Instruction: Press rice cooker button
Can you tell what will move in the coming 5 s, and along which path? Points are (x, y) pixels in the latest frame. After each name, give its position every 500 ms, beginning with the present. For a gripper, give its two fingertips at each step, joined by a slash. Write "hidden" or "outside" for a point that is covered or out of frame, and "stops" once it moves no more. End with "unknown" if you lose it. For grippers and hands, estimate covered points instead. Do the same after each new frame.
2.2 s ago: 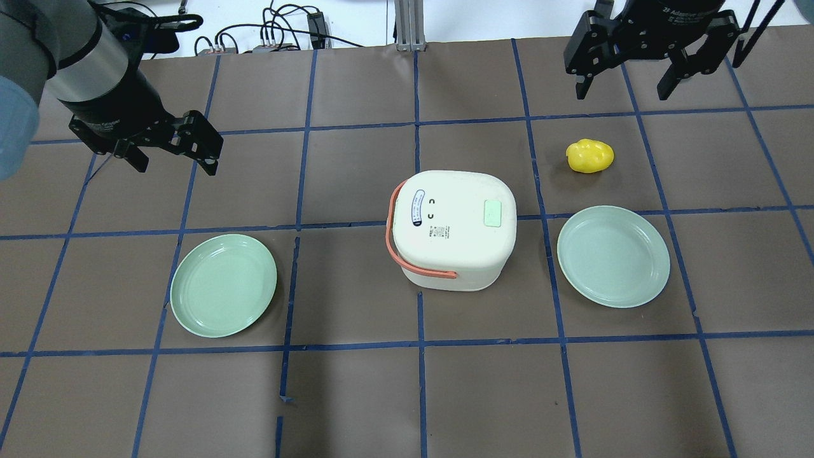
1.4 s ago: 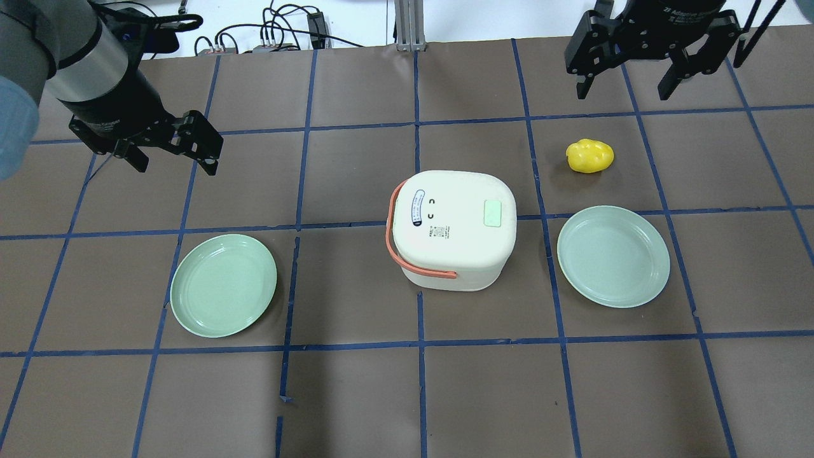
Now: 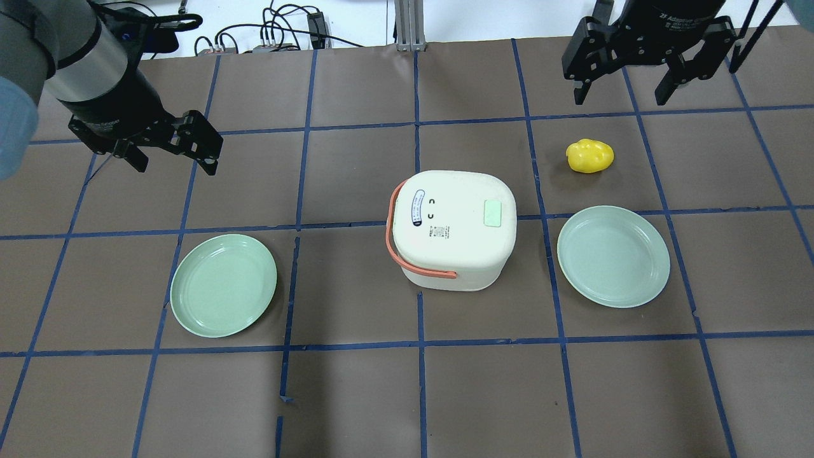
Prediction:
robot's right gripper: (580, 98)/(655, 99) (569, 109)/(643, 106) (551, 132)/(622, 131) (529, 157)/(575, 158) (530, 191)/(530, 191) (509, 195)/(509, 195) (501, 189)/(502, 189) (497, 201)/(498, 201) (491, 198)/(491, 198) (492, 198)/(492, 198) (493, 204)/(493, 204)

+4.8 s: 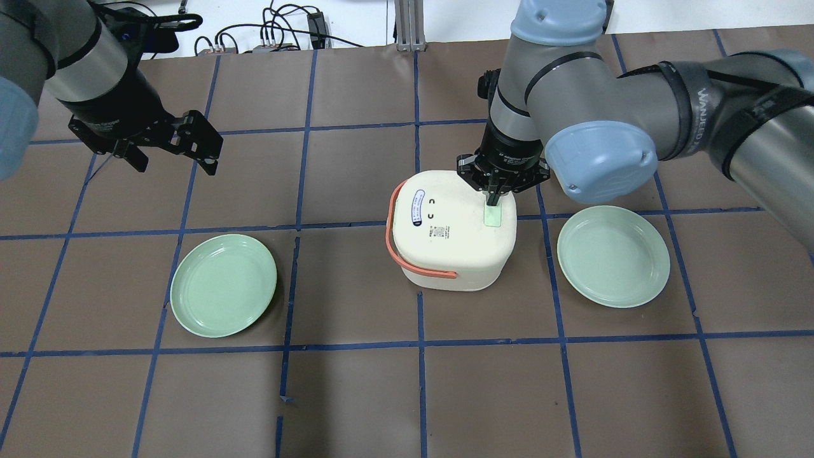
white rice cooker lid: (454, 220) (455, 219) (447, 210) (434, 197) (421, 185) (405, 181) stops
robot's right gripper: (492, 200)/(492, 200) (493, 209)/(494, 209) (492, 207)/(493, 207) (497, 181)/(498, 181) (552, 146)/(562, 147) (578, 123)/(628, 122) (569, 105)/(641, 102) (571, 112)/(642, 109) stops

